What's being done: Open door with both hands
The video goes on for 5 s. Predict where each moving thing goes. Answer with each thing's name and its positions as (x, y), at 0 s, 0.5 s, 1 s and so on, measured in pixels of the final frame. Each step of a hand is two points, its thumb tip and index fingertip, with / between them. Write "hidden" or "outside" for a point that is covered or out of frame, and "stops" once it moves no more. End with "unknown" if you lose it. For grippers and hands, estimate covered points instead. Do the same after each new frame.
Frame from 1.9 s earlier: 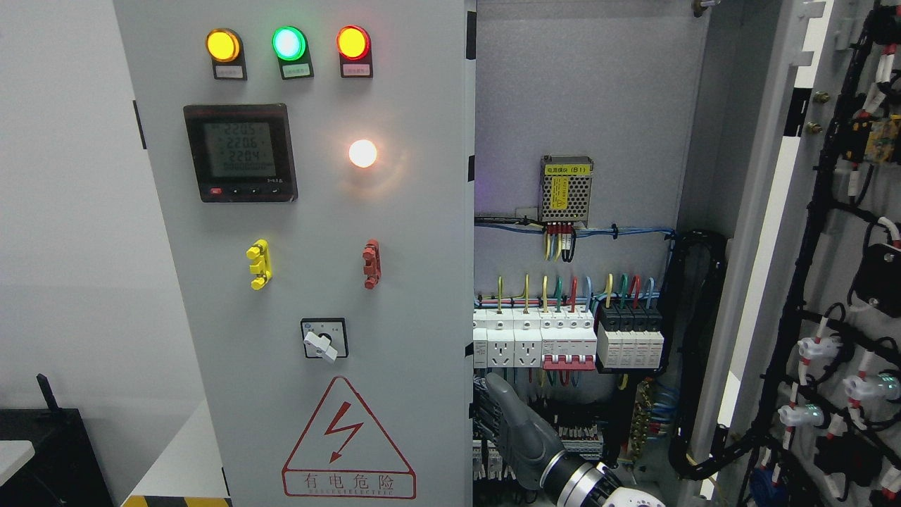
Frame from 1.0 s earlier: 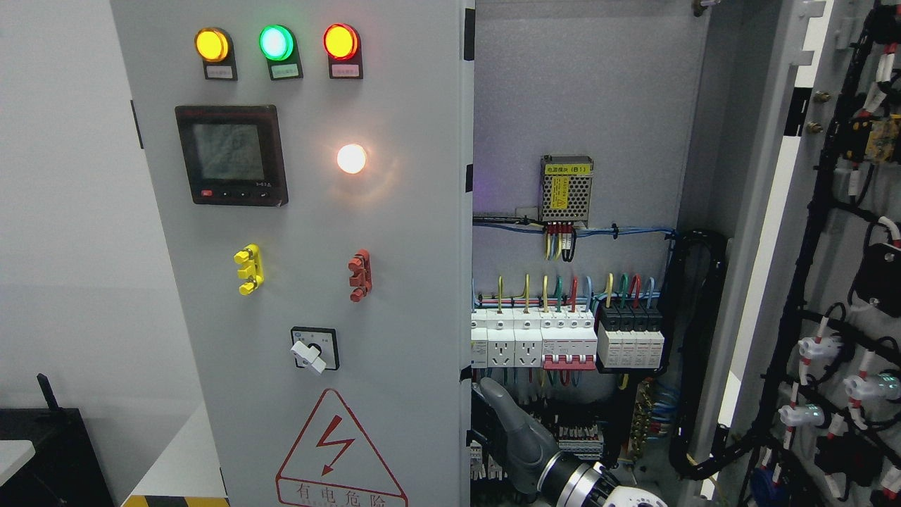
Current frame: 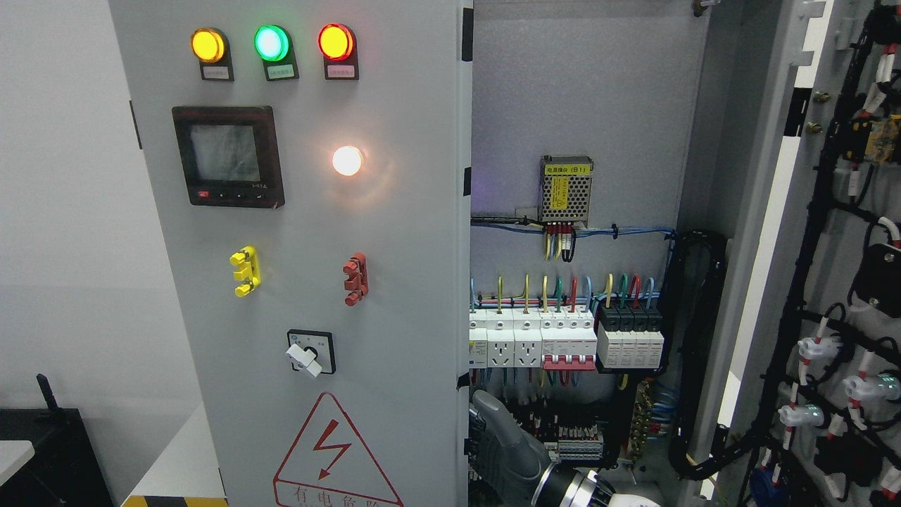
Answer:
gray cabinet door with meter and warning triangle: (317, 246) (314, 248) (310, 249) (303, 250) (293, 251) (277, 251) (254, 251) (232, 251) (206, 251) (176, 251) (137, 252)
gray five-fingered robot hand: (474, 394)/(446, 411) (472, 403)/(442, 421) (466, 418)/(435, 437) (455, 438)/(425, 455) (440, 463)/(409, 479) (424, 488)/(391, 500) (412, 503)/(376, 506) outside outside outside outside

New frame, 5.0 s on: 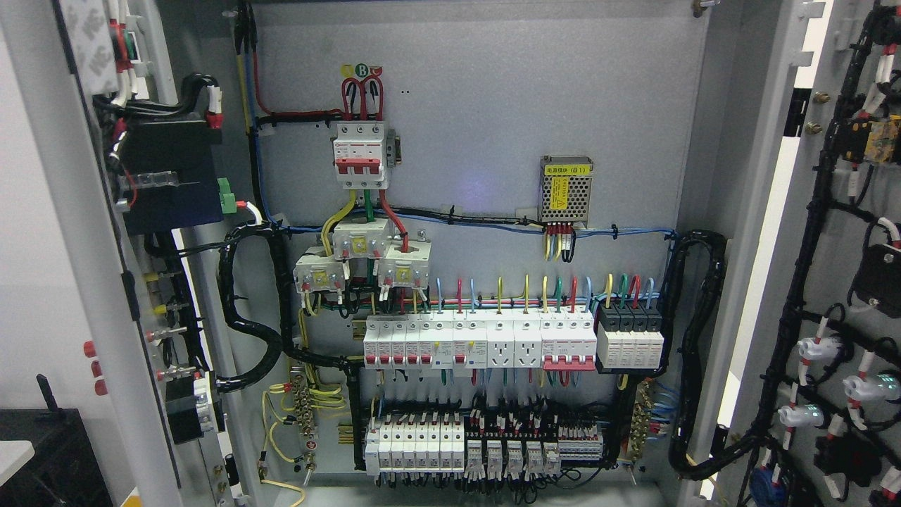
gray cabinet door with meter and warning triangle: (137, 252) (113, 252) (98, 252) stops
gray five-fingered robot hand: outside outside outside outside (321, 499)/(313, 506) (346, 503)/(335, 506) outside outside outside outside outside

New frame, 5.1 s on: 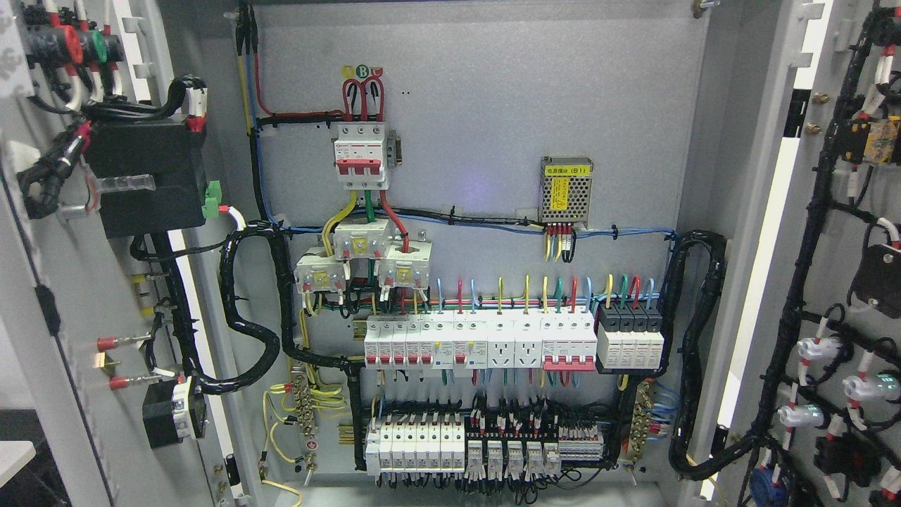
gray cabinet door with meter and warning triangle: (99, 252) (99, 252) (99, 252) (97, 252) (94, 253) (83, 263) (77, 269) (75, 271) (73, 273) stops

